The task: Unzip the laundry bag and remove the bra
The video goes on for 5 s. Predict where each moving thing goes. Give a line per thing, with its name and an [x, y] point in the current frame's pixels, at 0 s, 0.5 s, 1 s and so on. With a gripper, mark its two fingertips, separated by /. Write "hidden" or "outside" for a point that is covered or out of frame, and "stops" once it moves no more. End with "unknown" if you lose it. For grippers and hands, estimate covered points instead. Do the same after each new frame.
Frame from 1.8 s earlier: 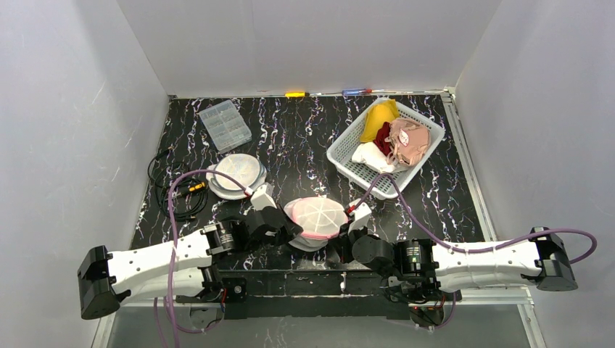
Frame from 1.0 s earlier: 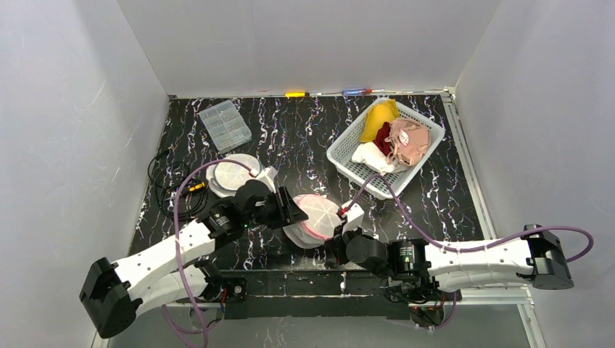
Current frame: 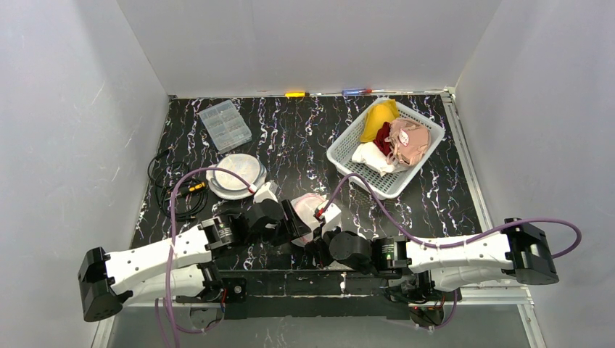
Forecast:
robot's left gripper: [298, 234]/[309, 229] [302, 230]/[303, 230] [289, 219]/[290, 218] [288, 217]/[290, 216] [289, 216]/[290, 215] [290, 216]/[291, 216] [269, 217]/[284, 212] [273, 195]/[292, 195] [281, 204]/[282, 204] [279, 204]/[280, 204] [291, 203]/[292, 203]
robot's right gripper: [306, 245]/[306, 245] [309, 243]/[309, 243] [328, 241]/[328, 241] [334, 236]/[334, 236] [335, 235]/[335, 235] [320, 235]/[338, 230] [314, 233]/[334, 225] [306, 227]/[326, 217] [314, 226]/[334, 217] [295, 215]/[317, 209] [292, 210]/[312, 207]

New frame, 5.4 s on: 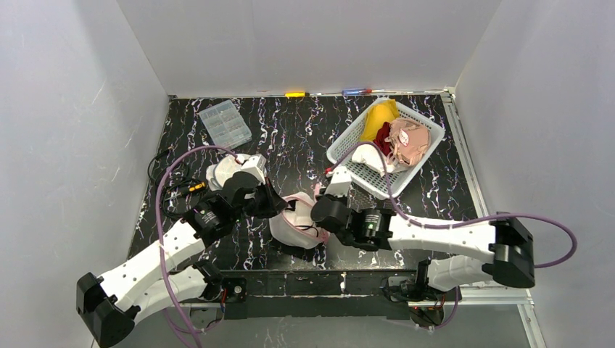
white mesh laundry bag with pink trim: [300, 219] [303, 219] [307, 221] [314, 229] [312, 230] [312, 231] [311, 231] [314, 230] [316, 230] [319, 236] [322, 240]
white bra with black straps: [300, 218] [298, 220] [294, 222] [291, 223] [290, 226] [291, 227] [292, 228] [296, 224] [299, 222] [297, 229] [299, 231]
robot's left gripper: [286, 203]/[287, 203] [285, 194]/[286, 193] [271, 217]/[272, 216] [267, 222]/[268, 222] [263, 230]/[269, 229] [271, 231]/[273, 230] [268, 234]/[271, 234] [268, 239]/[269, 238] [268, 240]/[269, 240] [272, 237]/[273, 237] [275, 235]/[276, 234]
robot's right gripper: [317, 206]/[317, 206] [319, 188]/[319, 188] [340, 215]/[352, 210] [311, 215]/[325, 206] [297, 233]/[309, 223] [294, 238]/[310, 224] [277, 235]/[297, 218] [282, 239]/[298, 225] [297, 230]/[297, 230] [304, 233]/[304, 233] [290, 240]/[307, 225]

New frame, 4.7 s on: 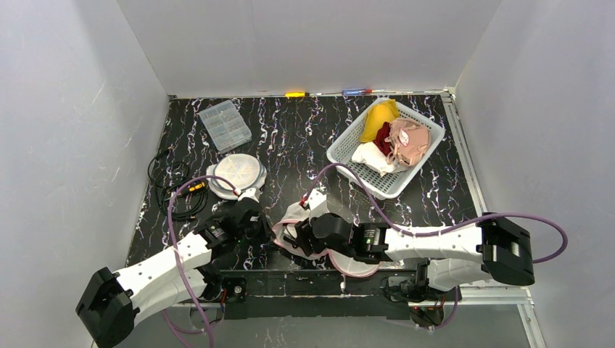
white bra with black straps: [297, 232] [303, 228] [307, 225] [307, 224] [307, 226] [315, 213] [371, 155] [408, 130] [402, 133] [398, 136] [404, 140]
robot's left gripper: [274, 235]/[275, 235] [275, 234]/[277, 233] [277, 233]/[278, 233] [278, 232]/[278, 232] [279, 223]/[280, 223] [279, 222]/[280, 222] [277, 223]/[278, 223] [274, 222]/[275, 222] [271, 228]/[272, 227] stops
robot's right gripper: [296, 240]/[309, 229] [287, 241]/[304, 225] [294, 235]/[308, 223] [302, 229]/[302, 229] [297, 245]/[297, 245] [308, 221]/[308, 221] [352, 157]/[352, 157] [391, 124]/[391, 124] [379, 142]/[379, 142] [391, 121]/[391, 121] [398, 134]/[401, 134]

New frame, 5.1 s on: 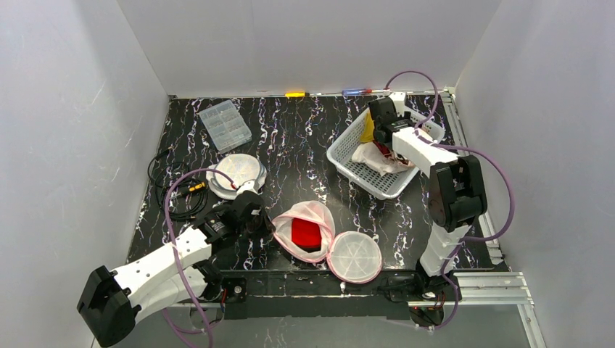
white mesh laundry bag with pink trim: [326, 242] [326, 242] [326, 242] [323, 242] [320, 240] [321, 237] [321, 238] [319, 248] [316, 259] stops
red bra: [306, 234] [306, 234] [306, 234] hidden hidden hidden hidden hidden [290, 241] [290, 231] [294, 214]
robot's left gripper: [273, 228]/[274, 228] [273, 227]/[274, 227] [273, 228]/[274, 228] [270, 235]/[271, 235] [268, 239]/[269, 239] [267, 240]/[268, 240] [264, 241]/[265, 241] [264, 242]/[265, 242] [268, 236]/[269, 236] stops
robot's right gripper: [389, 136]/[405, 137] [354, 115]/[385, 116] [301, 221]/[311, 211] [295, 238]/[309, 227] [287, 238]/[308, 225] [293, 238]/[306, 229] [308, 234]/[309, 233] [301, 241]/[301, 241] [291, 256]/[291, 256] [290, 238]/[290, 238] [287, 211]/[287, 211]

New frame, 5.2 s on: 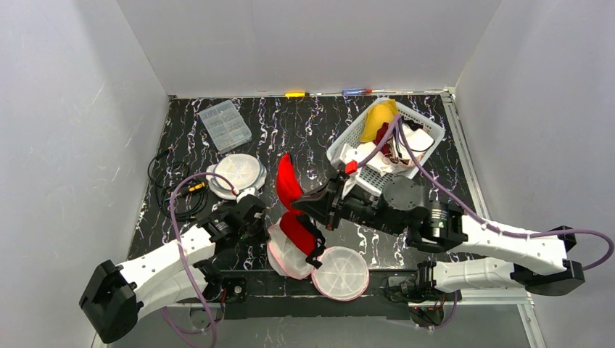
white mesh laundry bag with pink trim: [317, 261] [317, 260] [317, 260] [317, 260] [317, 260] [317, 260] [316, 259] [314, 259] [310, 255] [309, 233] [311, 222]
red bra: [296, 208] [332, 150] [356, 121] [373, 130] [377, 144] [378, 155] stops
robot's left gripper: [268, 237]/[270, 237] [270, 237]/[271, 236] [273, 235]/[274, 235] [276, 235]/[277, 234] [277, 235]/[278, 235] [278, 235]/[279, 235] [273, 230]/[274, 229] [262, 235]/[263, 234] [262, 235]/[263, 234] [267, 230]/[268, 230] [271, 215]/[272, 215]
robot's right gripper: [292, 200]/[292, 200] [322, 144]/[322, 144] [349, 103]/[349, 103] [363, 113]/[363, 113] [374, 146]/[374, 146] [360, 160]/[381, 156] [350, 192]/[371, 188] [348, 247]/[369, 246] [354, 258]/[355, 258] [352, 220]/[352, 220] [360, 202]/[360, 202]

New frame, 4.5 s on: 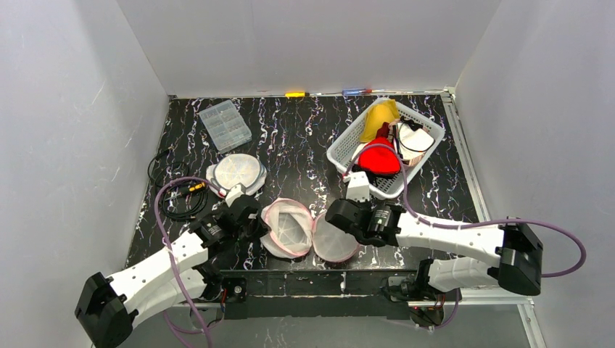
white mesh laundry bag with pink trim: [309, 232] [311, 222] [305, 218] [296, 222] [292, 219] [288, 217] [287, 214] [303, 220] [306, 219] [303, 215] [316, 216]
robot's left gripper: [268, 228]/[269, 228] [271, 215]/[272, 215] [274, 206]/[288, 203] [301, 215]/[314, 225] [308, 218]/[330, 241] [312, 218]/[331, 234] [321, 223]/[322, 224] [332, 224]/[333, 224] [322, 211]/[323, 212] [313, 208]/[314, 208] [327, 202]/[328, 202]
robot's right gripper: [352, 216]/[352, 216] [359, 202]/[359, 202] [341, 201]/[341, 201] [332, 206]/[332, 206] [327, 204]/[327, 204] [323, 206]/[323, 206] [316, 199]/[337, 201] [347, 205]/[370, 200] [345, 216]/[364, 209] [338, 220]/[355, 214] [353, 211]/[370, 203]

